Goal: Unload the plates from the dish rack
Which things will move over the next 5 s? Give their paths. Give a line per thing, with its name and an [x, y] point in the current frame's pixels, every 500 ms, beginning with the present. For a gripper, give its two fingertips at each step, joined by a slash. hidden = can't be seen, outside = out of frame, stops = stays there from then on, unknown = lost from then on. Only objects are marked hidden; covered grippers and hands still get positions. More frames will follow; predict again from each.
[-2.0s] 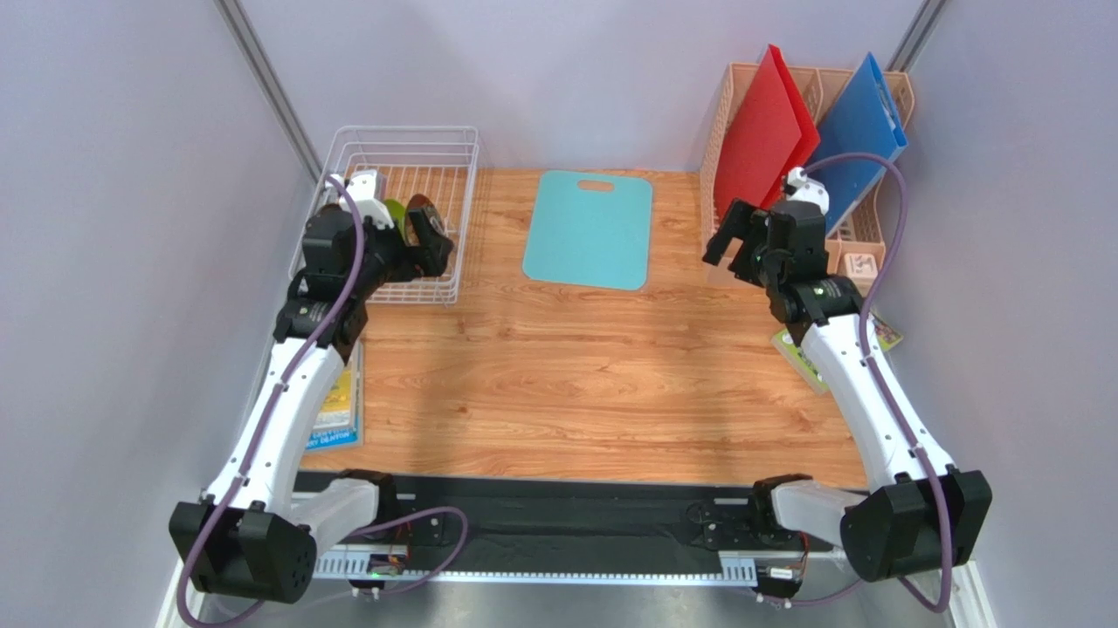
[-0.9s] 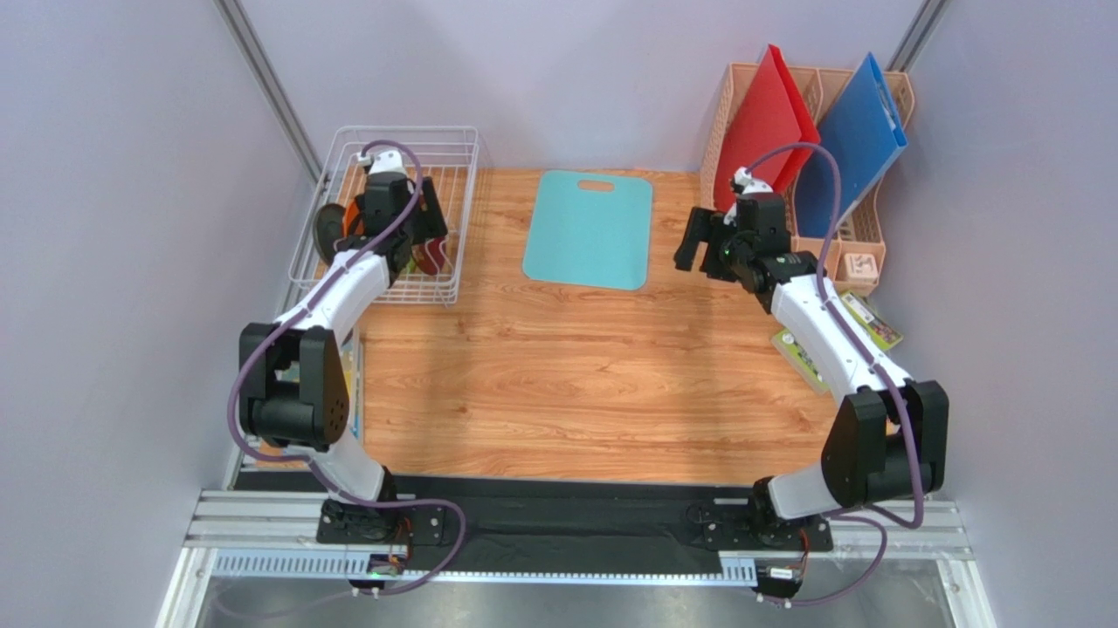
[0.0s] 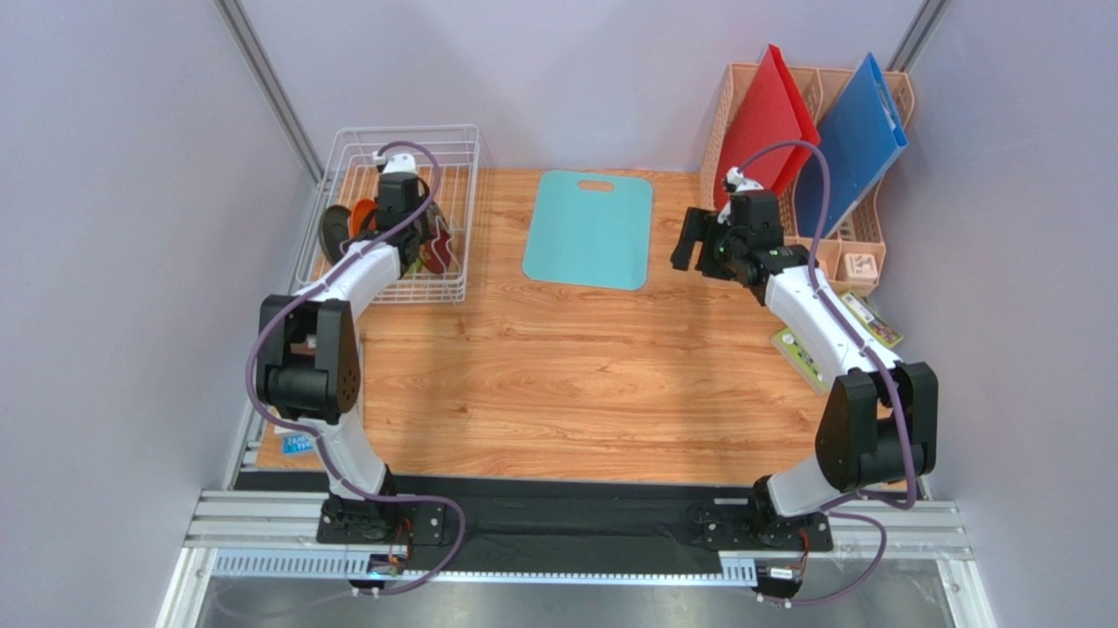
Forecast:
dark red floral plate: [435, 235] [425, 235] [409, 220] [462, 228] [545, 277] [565, 290] [569, 296] [604, 312] [602, 348] stops
robot's left gripper: [412, 226]/[412, 226] [407, 220]/[407, 220] [393, 209]/[393, 209] [452, 226]/[452, 226] [520, 272]/[520, 272] [538, 279]/[538, 279] [542, 286]/[544, 286] [469, 263]/[511, 263] [415, 257]/[465, 256] [401, 256]/[450, 252] [404, 256]/[453, 254]
robot's right gripper: [674, 258]/[716, 266] [674, 258]/[717, 266] [676, 257]/[720, 265] [662, 256]/[701, 264] [614, 284]/[646, 287] [588, 293]/[613, 296] [600, 297]/[601, 297] [642, 306]/[643, 307] [631, 347]/[632, 347] [623, 360]/[637, 365] [646, 348]/[675, 352]

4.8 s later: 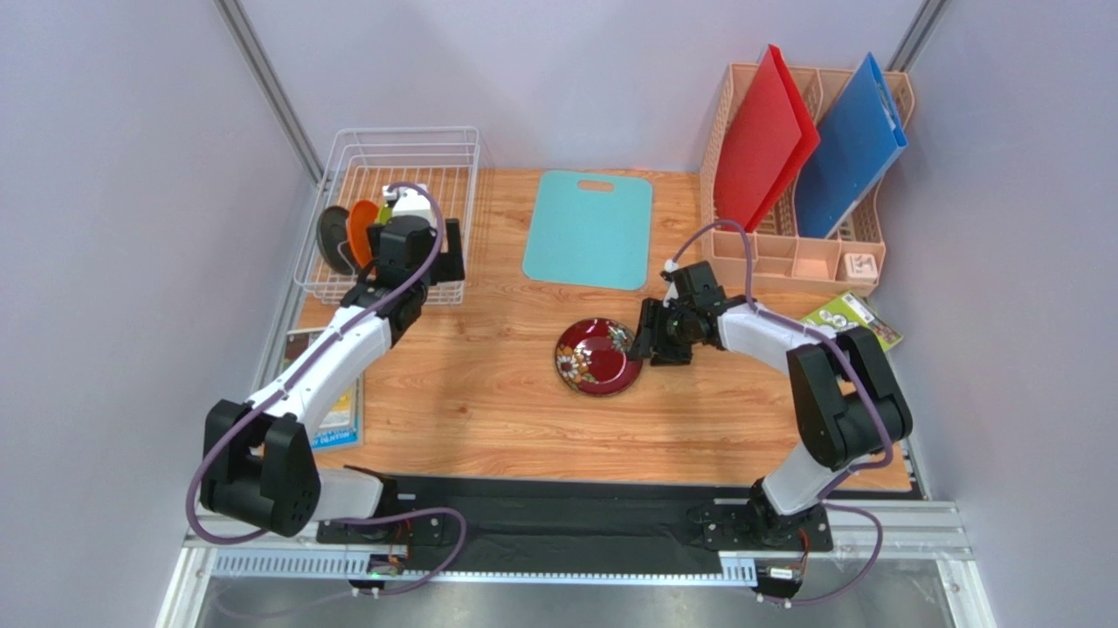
lime green plate: [398, 237] [399, 237] [400, 237] [400, 236] [398, 225] [427, 221] [526, 278] [553, 296] [586, 300] [599, 332] [602, 350]
robot's left gripper: [401, 258]/[451, 254] [393, 246]/[441, 241] [368, 239]/[411, 231] [388, 234]/[388, 234] [370, 225]/[370, 225] [399, 221]/[399, 221] [506, 280]/[506, 280] [538, 297]/[538, 297] [511, 304]/[540, 299] [426, 270]/[474, 266] [411, 276]/[461, 272]
robot's right gripper: [630, 357]/[652, 361] [656, 323]/[693, 327] [660, 320]/[698, 323] [657, 328]/[694, 330] [657, 326]/[693, 329] [641, 313]/[676, 315] [587, 303]/[616, 302] [581, 306]/[597, 307] [614, 307]/[615, 307] [637, 343]/[638, 343] [622, 354]/[638, 356]

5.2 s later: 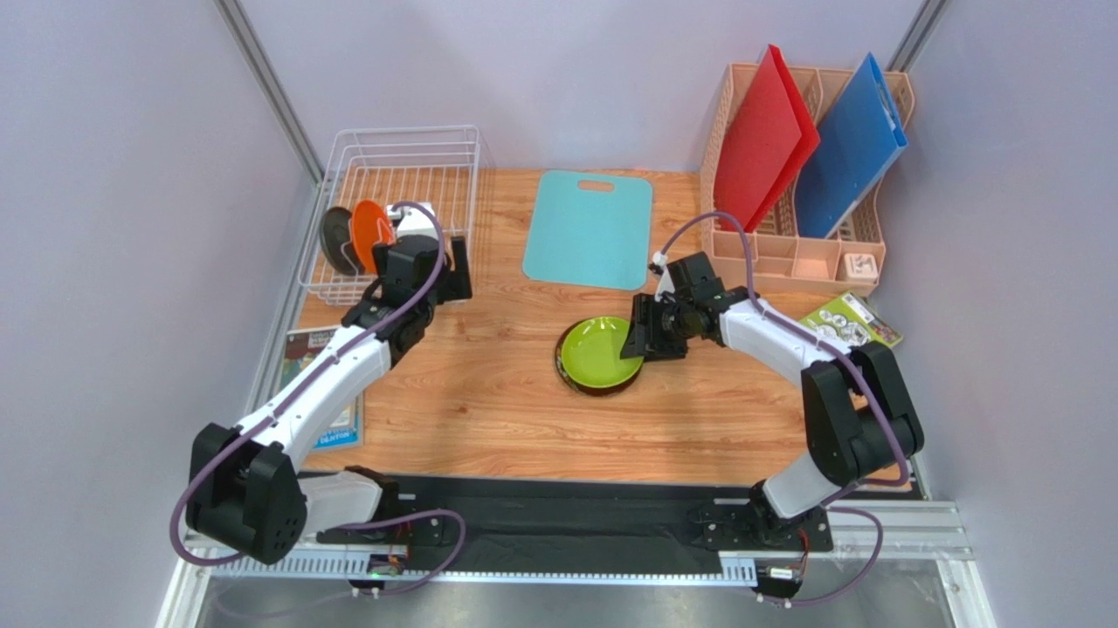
orange plate: [372, 237] [372, 237] [374, 237] [375, 236] [374, 231] [363, 209] [436, 222] [529, 282] [565, 304] [574, 310] [601, 325]
robot's left gripper: [409, 276]/[459, 272] [377, 251]/[426, 242] [340, 248]/[385, 234] [347, 238]/[369, 230] [357, 238]/[357, 238] [338, 214]/[338, 214] [410, 229]/[410, 229] [516, 296]/[516, 296] [538, 307]/[538, 307] [529, 312]/[554, 310] [432, 276]/[480, 274]
robot's right gripper: [622, 356]/[643, 358] [637, 354]/[668, 353] [635, 349]/[665, 348] [632, 346]/[660, 345] [632, 345]/[660, 344] [641, 340]/[671, 338] [633, 305]/[664, 305] [600, 301]/[626, 301] [598, 308]/[601, 308] [608, 314]/[609, 314] [636, 330]/[636, 330]

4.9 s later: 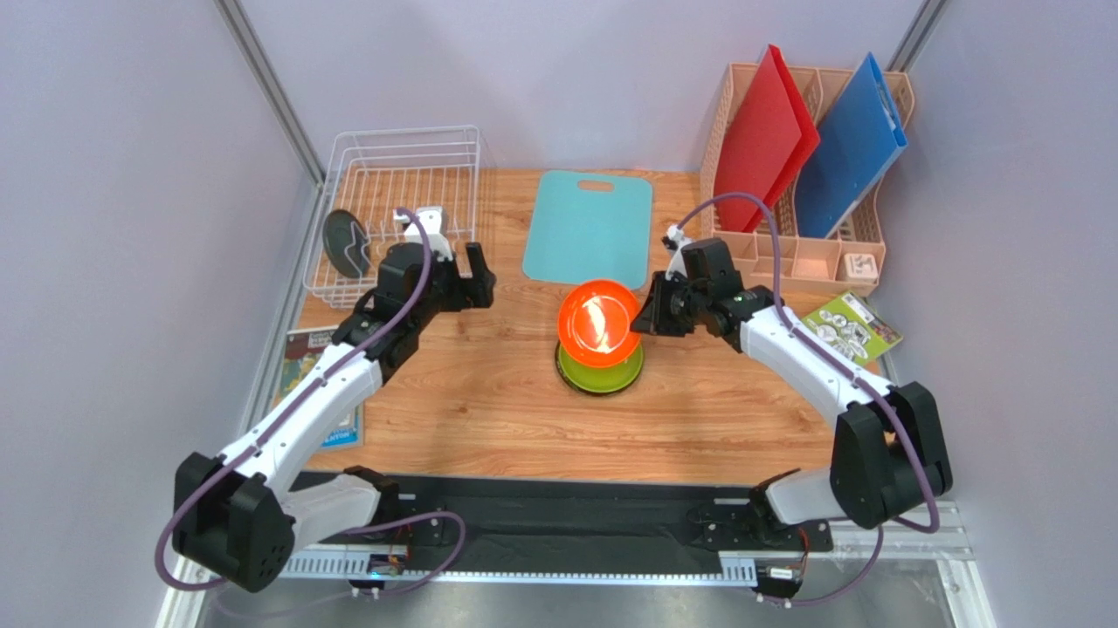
orange plate: [601, 323] [602, 341] [600, 353] stops
dark grey plate: [346, 244] [346, 244] [346, 244] [346, 244] [346, 244] [346, 244] [347, 242] [348, 242] [339, 234] [344, 208] [475, 267]
robot's left gripper: [447, 278]/[494, 277] [394, 277]/[446, 269] [392, 277]/[443, 269] [375, 245]/[426, 235] [320, 248]/[363, 232] [315, 249]/[352, 234] [324, 245]/[341, 238] [333, 241]/[338, 239] [324, 229]/[329, 228] [324, 212]/[329, 210] [450, 263]/[454, 261]
robot's right gripper: [635, 327]/[636, 328] [635, 345]/[636, 346] [626, 351]/[645, 353] [634, 355]/[656, 355] [636, 335]/[660, 334] [631, 334]/[655, 333] [632, 335]/[655, 334] [631, 336]/[653, 336] [631, 336]/[654, 336] [644, 327]/[671, 327] [629, 308]/[659, 310]

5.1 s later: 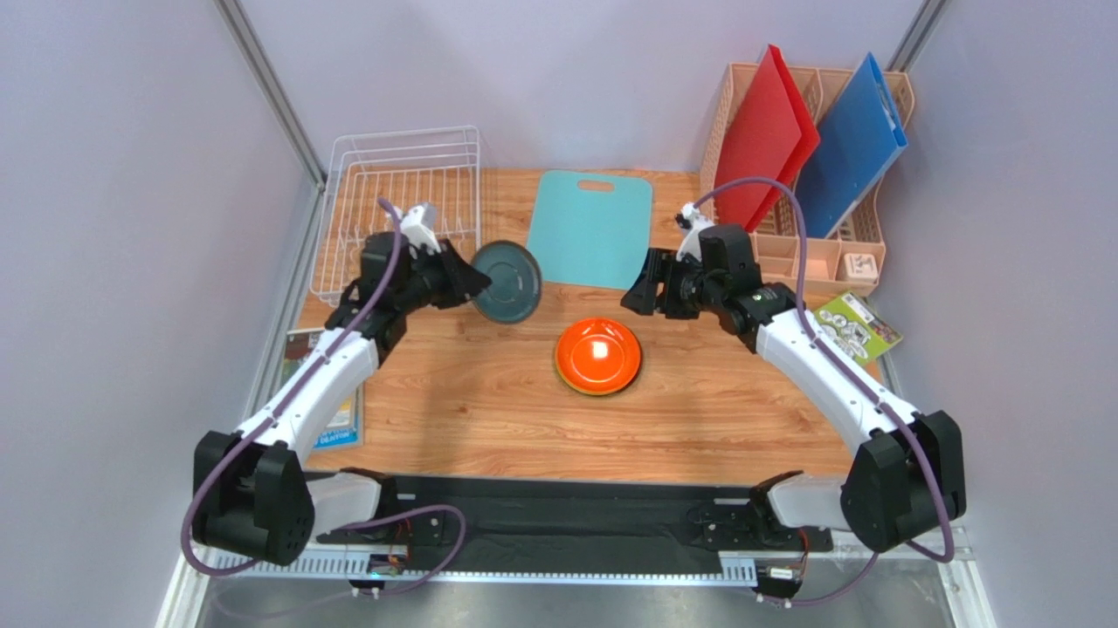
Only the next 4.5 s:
dark grey plate: [505, 281] [569, 317] [578, 323] [577, 325] [580, 333] [599, 335] [600, 342] [599, 345] stops
robot's left gripper: [485, 280]/[489, 279] [549, 313]/[552, 313] [562, 316]/[566, 316] [560, 315]/[567, 315] [531, 302]/[563, 307] [447, 303]/[494, 306] [421, 308]/[471, 307] stops
robot's right gripper: [623, 302]/[651, 304] [606, 307]/[629, 309] [596, 313]/[605, 314] [601, 323]/[603, 323] [612, 331]/[613, 332] [629, 334]/[631, 335] [625, 345]/[626, 345] [620, 343]/[627, 345] [623, 352]/[640, 356] [682, 317]/[712, 320]

